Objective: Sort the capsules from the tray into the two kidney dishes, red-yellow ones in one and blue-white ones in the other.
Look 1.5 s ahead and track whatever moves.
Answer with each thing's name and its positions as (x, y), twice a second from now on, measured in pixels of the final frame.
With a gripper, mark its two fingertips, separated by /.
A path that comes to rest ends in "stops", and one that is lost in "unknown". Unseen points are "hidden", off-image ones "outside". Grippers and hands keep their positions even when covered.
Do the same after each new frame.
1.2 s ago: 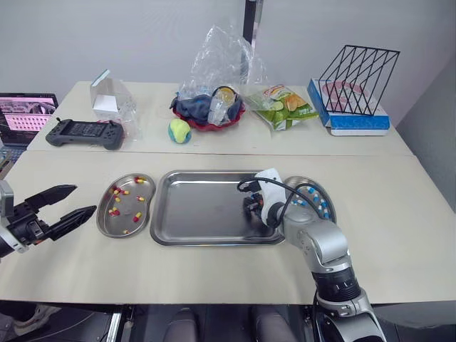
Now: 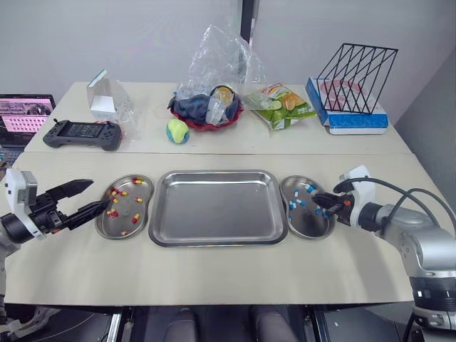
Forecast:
left gripper: (93, 181)/(110, 202) (92, 184)/(110, 202) (70, 197)/(94, 208) (48, 211)/(77, 217)
right gripper: (312, 199)/(314, 195) (319, 187)/(338, 177) (354, 174)/(382, 164) (375, 179)/(405, 172)

